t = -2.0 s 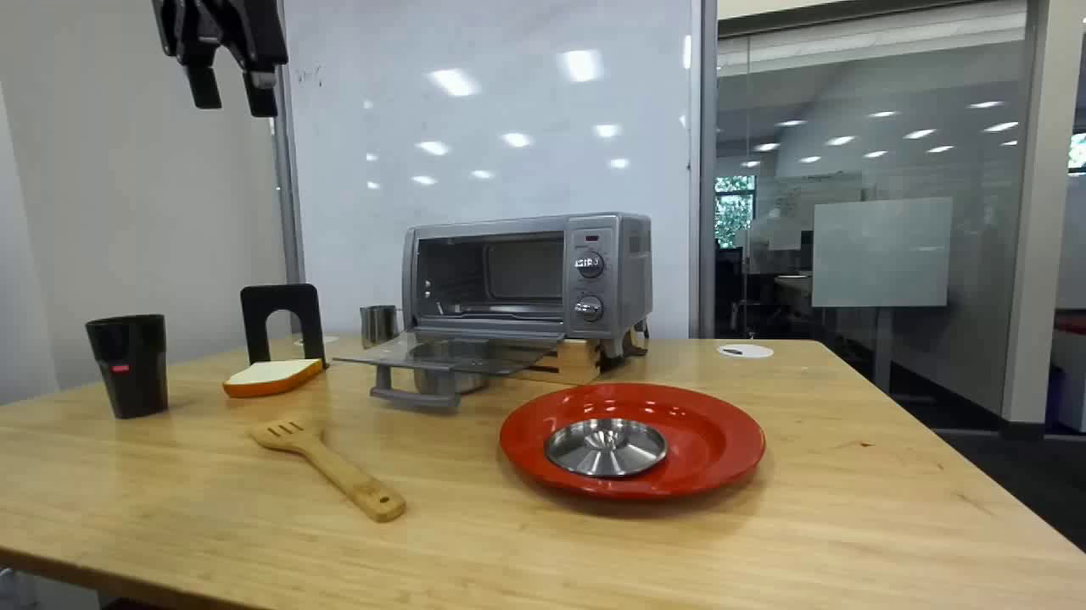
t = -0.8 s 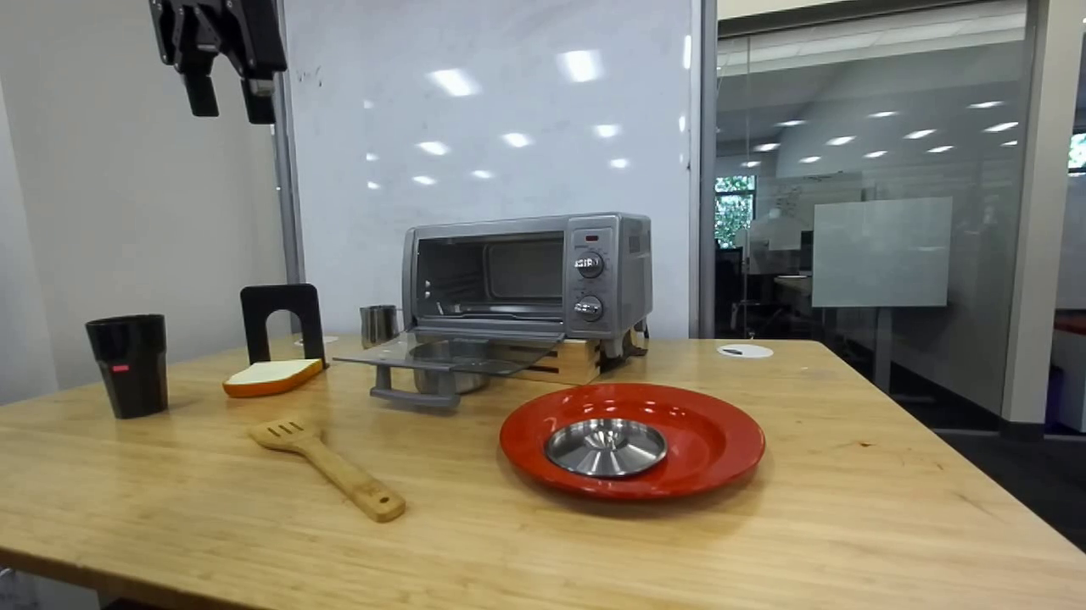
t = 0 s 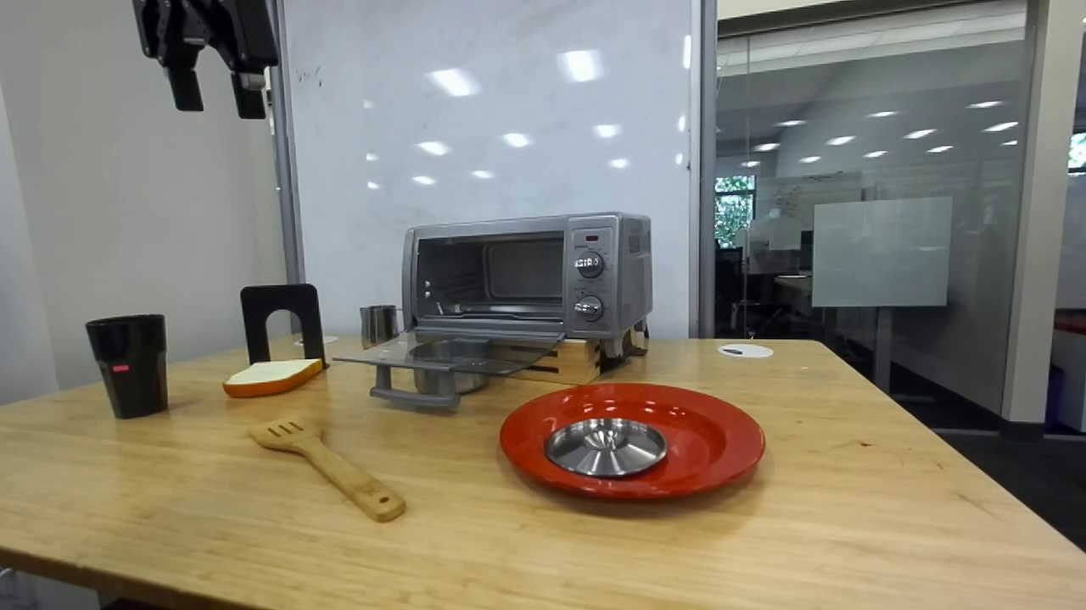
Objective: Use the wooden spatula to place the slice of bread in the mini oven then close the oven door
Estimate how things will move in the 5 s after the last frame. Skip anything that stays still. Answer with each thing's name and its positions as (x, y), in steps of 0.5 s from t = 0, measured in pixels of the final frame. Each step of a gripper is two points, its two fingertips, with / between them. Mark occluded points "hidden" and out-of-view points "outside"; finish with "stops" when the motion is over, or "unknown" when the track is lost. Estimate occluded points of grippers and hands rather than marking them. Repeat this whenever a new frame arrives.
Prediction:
gripper: (251, 120)/(193, 113) (251, 120)/(193, 113) (276, 133)/(214, 125) (357, 223)/(271, 211) (400, 275)/(297, 279) (404, 276)/(301, 283) (386, 313)/(269, 313) (417, 371)/(303, 395) (401, 409)/(287, 446) (403, 420)/(296, 462) (393, 438)/(287, 480)

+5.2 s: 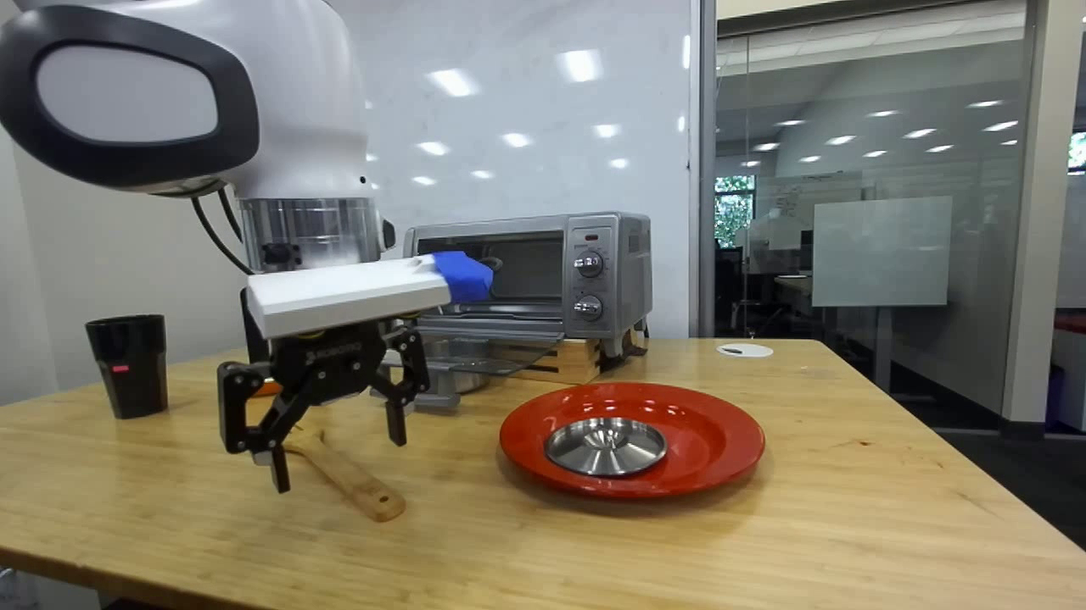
wooden slotted spatula: (326, 464) (326, 464) (326, 464) (326, 464) (327, 464) (322, 449) (300, 406) (277, 380) (268, 386) (272, 392) (277, 396)
gripper: (394, 445)/(288, 487) (406, 451)/(303, 493) (412, 468)/(310, 510) (412, 478)/(316, 519) (389, 491)/(343, 512) (381, 492)/(352, 505) (341, 422)/(312, 431) (291, 398)/(260, 404) (277, 398)/(245, 403) (286, 405)/(256, 409) (294, 411)/(265, 415)

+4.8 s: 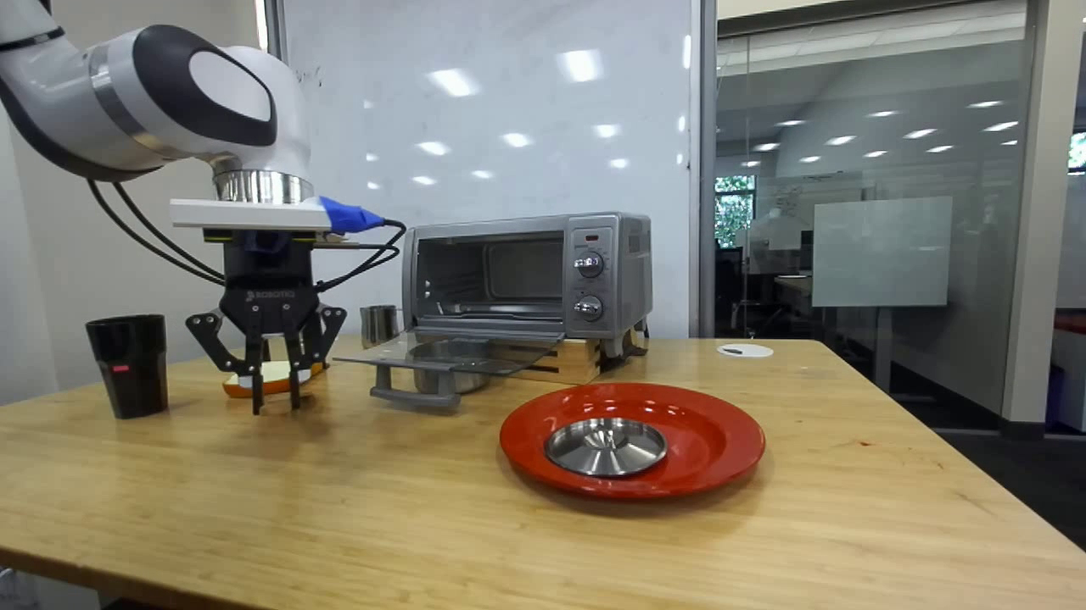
wooden slotted spatula: (278, 395) (273, 400) (241, 422) (221, 416) (226, 408) (239, 398) (246, 395) (253, 391) (257, 388) (265, 385) (266, 383)
gripper: (293, 410)/(264, 414) (291, 415)/(261, 421) (243, 434)/(208, 439) (207, 431)/(172, 436) (216, 423)/(184, 427) (228, 413)/(199, 416) (233, 411)/(204, 413) (238, 408)/(209, 410) (242, 404)/(214, 406) (257, 406)/(231, 408) (264, 407)/(238, 409)

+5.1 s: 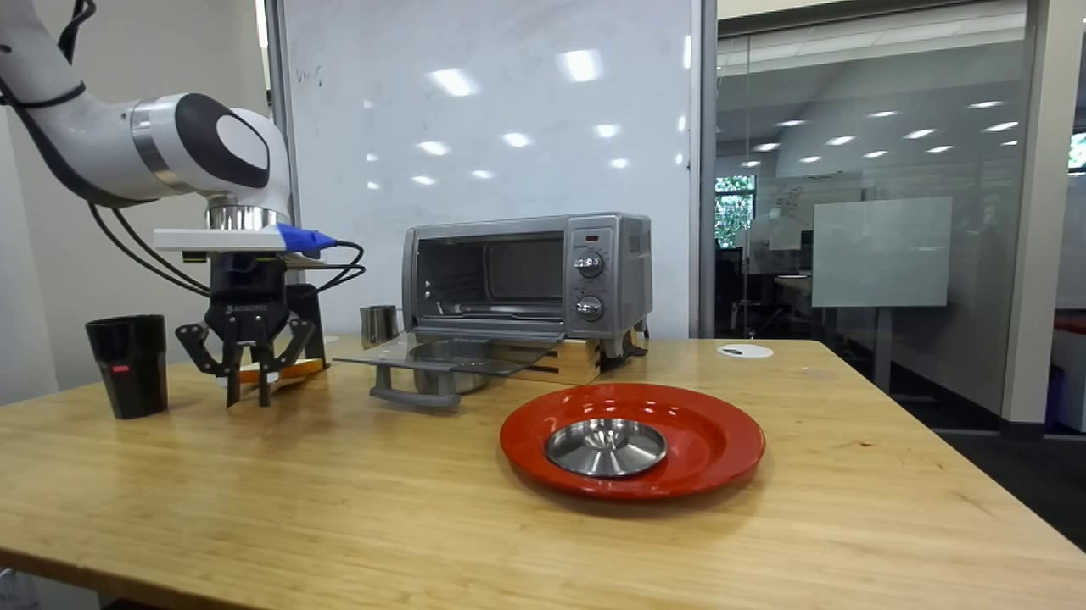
wooden slotted spatula: (266, 383) (262, 383) (263, 381) (265, 380) (271, 388) (276, 394) (266, 378) (277, 344) (287, 311) (300, 279) (346, 277)
slice of bread: (275, 371) (272, 371) (271, 369) (270, 368) (275, 366) (281, 368) (271, 354) (288, 318) (305, 281) (325, 247) (381, 243)
gripper: (263, 407)/(238, 410) (256, 409)/(231, 413) (259, 408)/(234, 411) (263, 408)/(239, 411) (278, 416)/(254, 420) (286, 423)/(262, 428) (266, 409)/(241, 414) (251, 354)/(224, 358) (259, 313)/(230, 316) (293, 305)/(265, 307) (336, 298)/(309, 300)

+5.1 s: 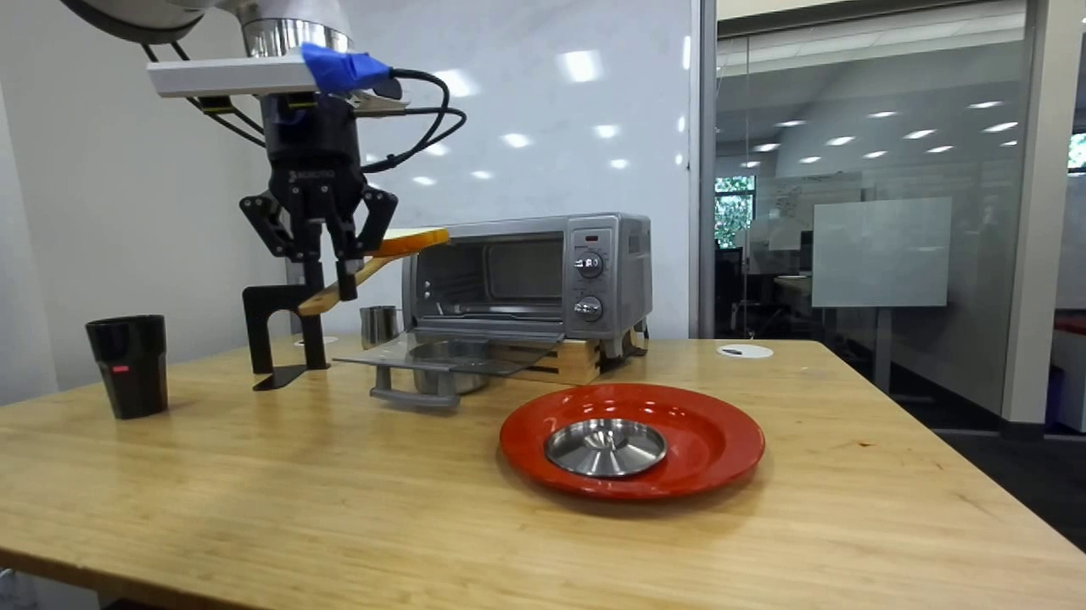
wooden slotted spatula: (358, 276) (390, 287) (411, 293) (422, 292) (433, 289) (445, 291) (456, 299) stops
slice of bread: (395, 242) (432, 257) (454, 264) (466, 268) (474, 272) (482, 280) (491, 290) stops
gripper: (346, 300)/(319, 302) (374, 313)/(349, 315) (395, 316)/(371, 317) (408, 311)/(385, 311) (416, 306)/(394, 305) (426, 303)/(405, 303) (436, 307)/(416, 306) (445, 315)/(425, 314) (441, 313)/(423, 312) stops

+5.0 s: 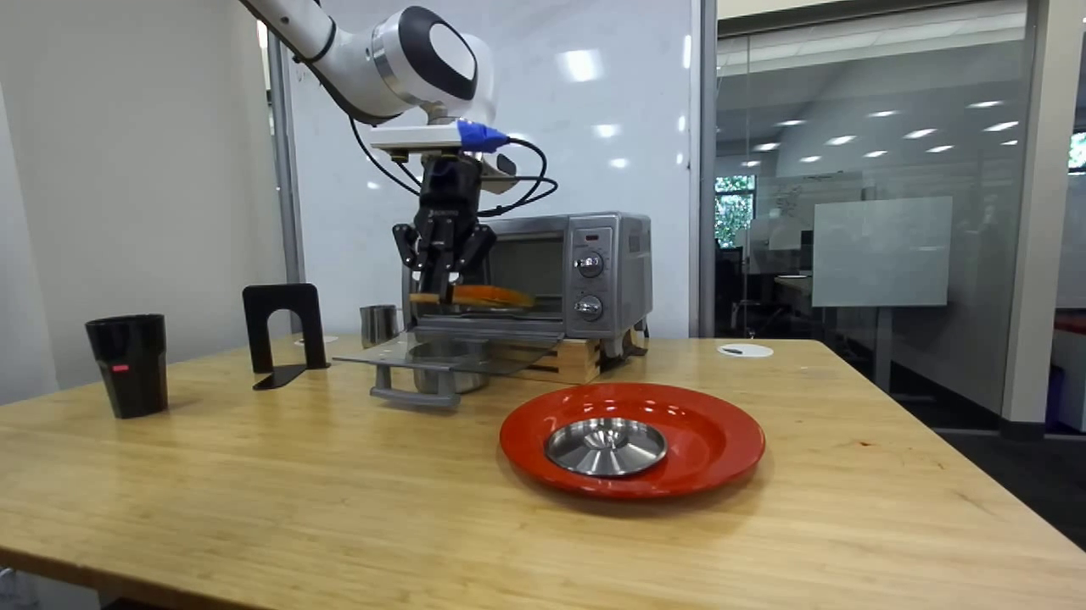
wooden slotted spatula: (462, 302) (463, 306) (458, 303) (457, 295) (455, 296) (457, 296) (464, 294) (469, 291) (466, 280) (459, 266) (453, 251)
slice of bread: (492, 295) (495, 301) (490, 302) (487, 297) (486, 299) (487, 301) (495, 299) (499, 297) (494, 293) (483, 288) (473, 283)
gripper: (442, 305)/(424, 304) (442, 311)/(423, 310) (437, 305)/(419, 303) (435, 296)/(417, 294) (429, 295)/(412, 292) (437, 294)/(419, 291) (444, 289)/(426, 287) (456, 281)/(438, 279) (460, 276)/(442, 274) (441, 242)/(422, 240) (431, 217)/(411, 214)

